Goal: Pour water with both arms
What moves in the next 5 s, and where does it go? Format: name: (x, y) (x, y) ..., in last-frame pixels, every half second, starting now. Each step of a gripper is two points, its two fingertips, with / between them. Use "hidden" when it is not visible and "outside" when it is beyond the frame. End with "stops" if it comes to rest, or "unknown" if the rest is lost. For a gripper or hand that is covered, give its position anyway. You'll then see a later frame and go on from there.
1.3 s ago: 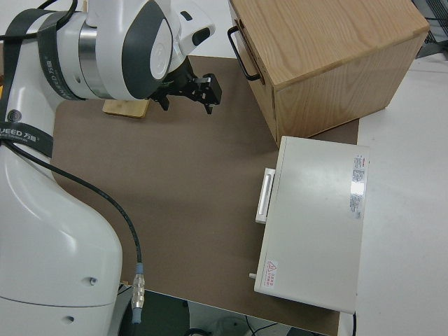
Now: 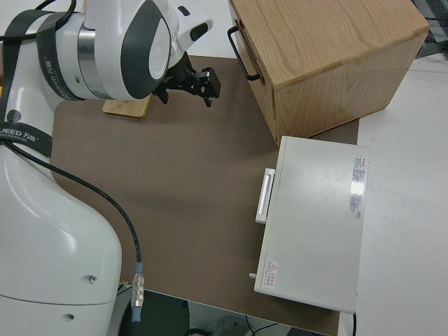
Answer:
robot's right gripper: (209, 105)/(169, 102) (185, 97)/(148, 97) (156, 95)/(123, 95) (140, 97)/(109, 98) (140, 84)/(112, 90) (142, 73)/(117, 81) (143, 71)/(125, 78) (134, 73)/(131, 74) (134, 71)/(132, 71) (136, 70)/(135, 70) (140, 71)/(138, 71)

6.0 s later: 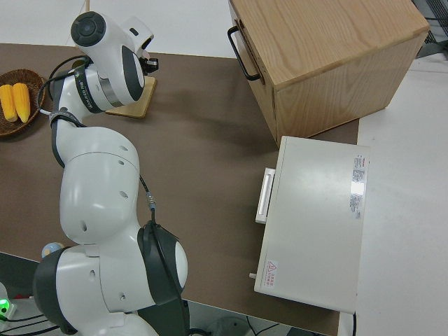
pink mug: hidden hidden hidden hidden hidden (147, 122) (106, 132) (64, 141) (53, 145) (56, 147) (57, 148)
robot's right gripper: (144, 72)/(143, 72) (152, 71)/(150, 71) (160, 69)/(158, 69) (169, 69)/(167, 69) (183, 90)/(181, 90) (164, 130)/(162, 130) (100, 154)/(98, 153) (54, 159)/(53, 157) (50, 160)/(49, 159) (50, 162)/(48, 157) (49, 155)/(38, 134)

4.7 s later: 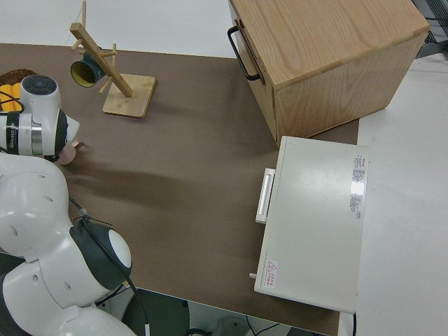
robot's left gripper: outside outside (16, 160)/(2, 154) (22, 173)/(8, 167) (27, 178)/(13, 171) (28, 178)/(13, 172) (28, 177)/(14, 170) (30, 174)/(15, 167) (27, 176)/(13, 168) stops
robot's right gripper: (49, 162)/(43, 151) (51, 152)/(38, 128) (91, 145)/(70, 122) (149, 129)/(119, 113) (199, 116)/(163, 110) (229, 112)/(190, 111) (226, 110)/(186, 109) (222, 107)/(182, 106) stops

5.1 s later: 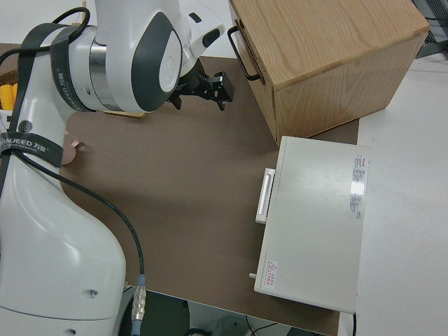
robot's left gripper: (24, 175)/(10, 167) (23, 172)/(8, 164) (22, 173)/(7, 165) (22, 172)/(7, 164) (26, 169)/(11, 162) (28, 172)/(13, 166) (31, 167)/(16, 163) (4, 135)/outside outside outside outside

